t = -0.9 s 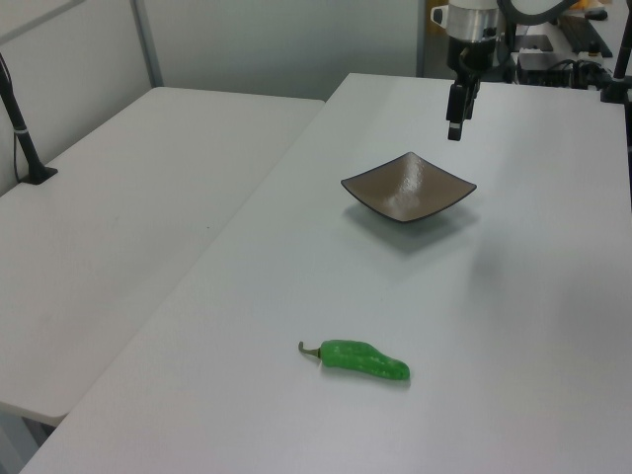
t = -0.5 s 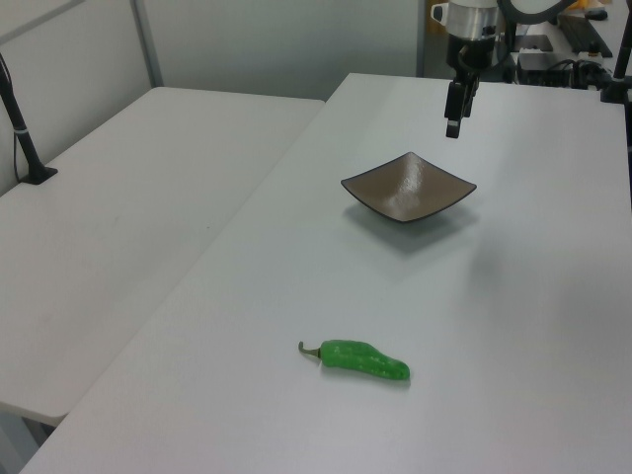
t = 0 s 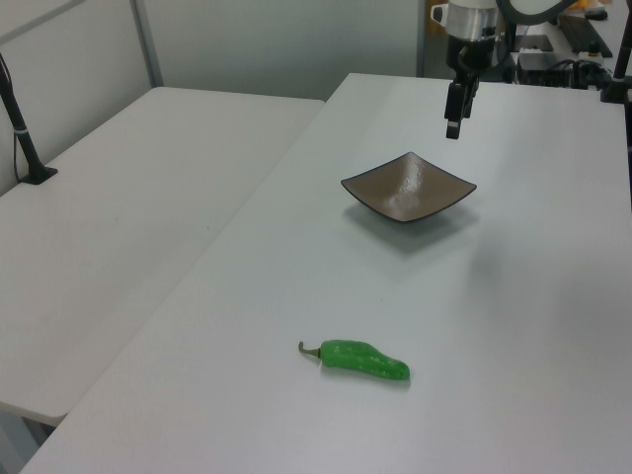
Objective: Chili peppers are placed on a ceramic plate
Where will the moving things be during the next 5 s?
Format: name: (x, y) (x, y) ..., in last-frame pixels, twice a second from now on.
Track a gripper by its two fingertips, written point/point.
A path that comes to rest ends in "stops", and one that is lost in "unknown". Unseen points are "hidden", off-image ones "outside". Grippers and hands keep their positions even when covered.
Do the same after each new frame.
green chili pepper: (360, 359) (360, 359) (360, 359) (360, 359) (360, 359) (360, 359) (356, 345) (365, 304) (386, 232) (400, 177) (406, 189)
gripper: (465, 119)/(453, 139) (458, 145)/(448, 166) (428, 197)/(416, 220) (385, 246)/(367, 268) (368, 322)/(351, 349) (361, 350)/(346, 377) (352, 356)/(344, 368) (358, 305)/(353, 318) (378, 224)/(376, 238) (394, 173)/(392, 186) (400, 157)/(395, 185)

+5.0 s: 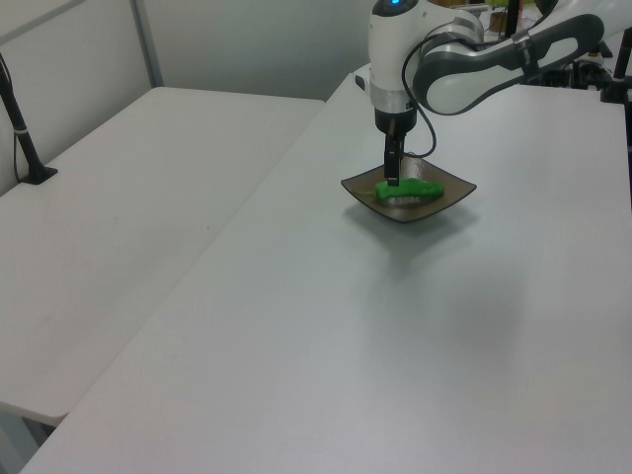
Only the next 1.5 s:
gripper: (400, 157)/(395, 184) (405, 156)/(399, 186) (438, 116)/(425, 137) (462, 103)/(449, 121)

